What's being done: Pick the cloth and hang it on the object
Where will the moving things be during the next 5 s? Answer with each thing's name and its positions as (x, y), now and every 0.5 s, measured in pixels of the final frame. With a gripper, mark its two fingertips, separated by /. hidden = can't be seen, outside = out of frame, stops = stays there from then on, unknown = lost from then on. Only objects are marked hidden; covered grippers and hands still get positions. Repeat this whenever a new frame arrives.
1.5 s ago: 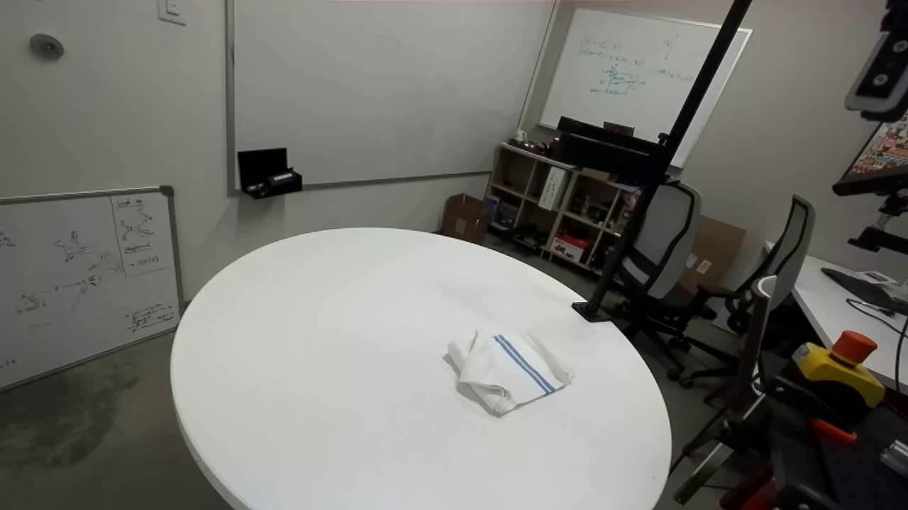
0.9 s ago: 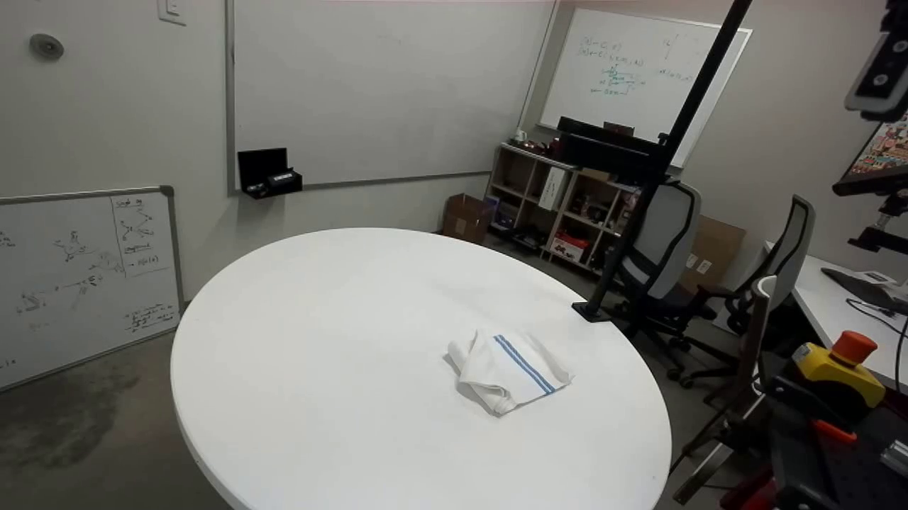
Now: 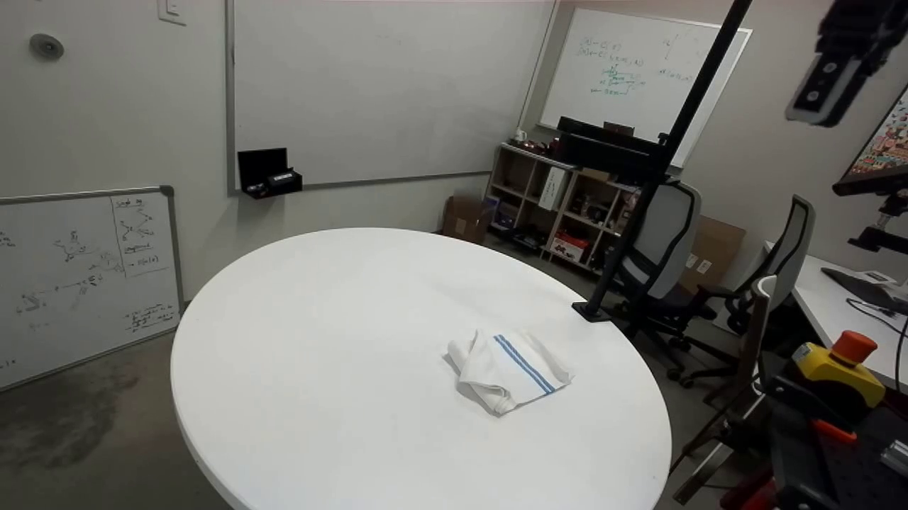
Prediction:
gripper: (814, 122)/(796, 119) (723, 188)/(690, 200) (706, 235)/(672, 256) (699, 256)/(669, 274) (695, 255)/(664, 272) (704, 284)/(677, 303) (672, 289)/(647, 305) (624, 299)/(600, 317) (590, 324)/(563, 344) (590, 337)/(562, 355) (589, 344)/(560, 362)

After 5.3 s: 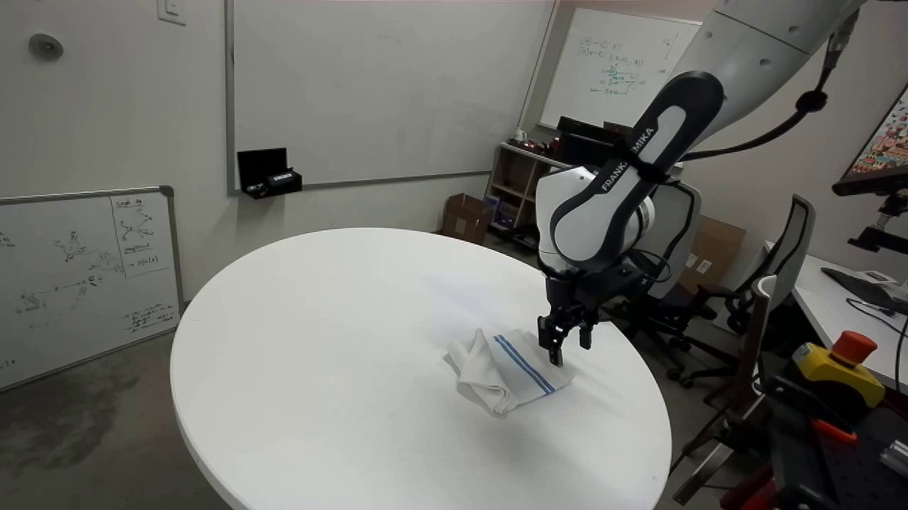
white cloth with blue stripes: (508, 371) (508, 371) (508, 371) (510, 370) (513, 365) (532, 349) (555, 328) (570, 303) (578, 279) (586, 253) (593, 217)
gripper: (585, 349)/(559, 366) (575, 353)/(548, 371) (565, 365)/(554, 373) (562, 367)/(561, 368) (564, 358)/(562, 359) (579, 319)/(578, 319) (608, 276)/(607, 277) (633, 229)/(632, 230) (654, 186)/(653, 187) (659, 141)/(657, 142) (662, 85)/(661, 85)

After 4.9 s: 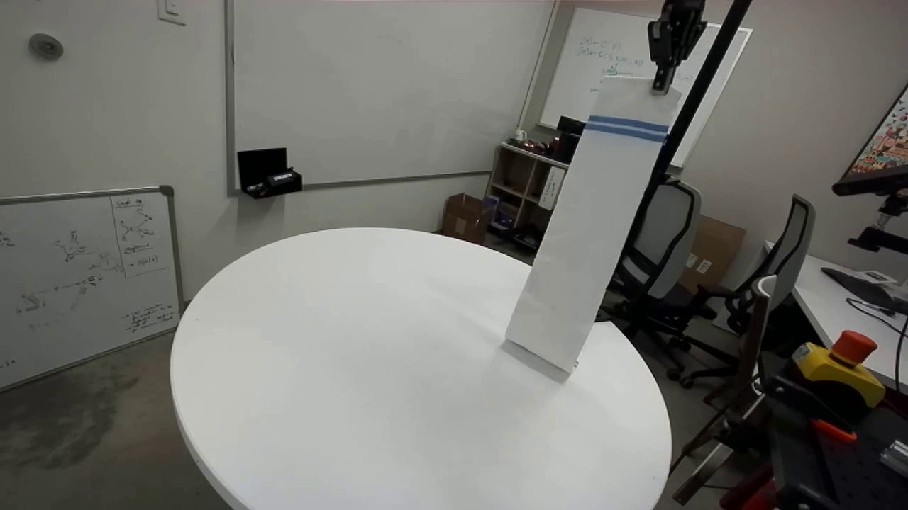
white cloth with blue stripes: (592, 222) (602, 183) (609, 170) (618, 153) (616, 141) (610, 163) (605, 194) (600, 214) (599, 220) stops
gripper: (661, 93)/(660, 93) (677, 29)/(675, 29) (681, 17)/(680, 17) (690, 11)/(688, 11) outside (659, 23)/(657, 23) (639, 70)/(637, 70) (625, 113)/(623, 113) (628, 156)/(620, 157) (634, 153)/(603, 161) (631, 117)/(588, 127)

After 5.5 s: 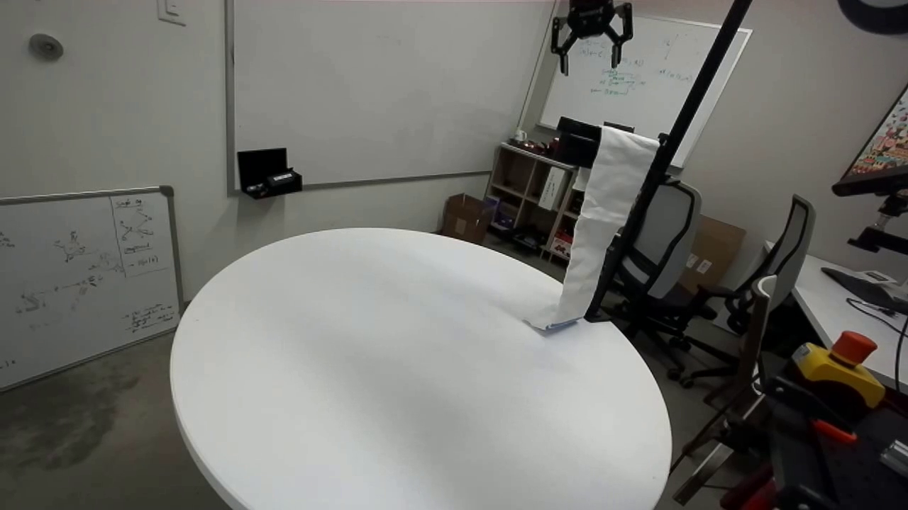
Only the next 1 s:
gripper: (616, 67)/(571, 75) (594, 39)/(551, 43) (565, 40)/(530, 40)

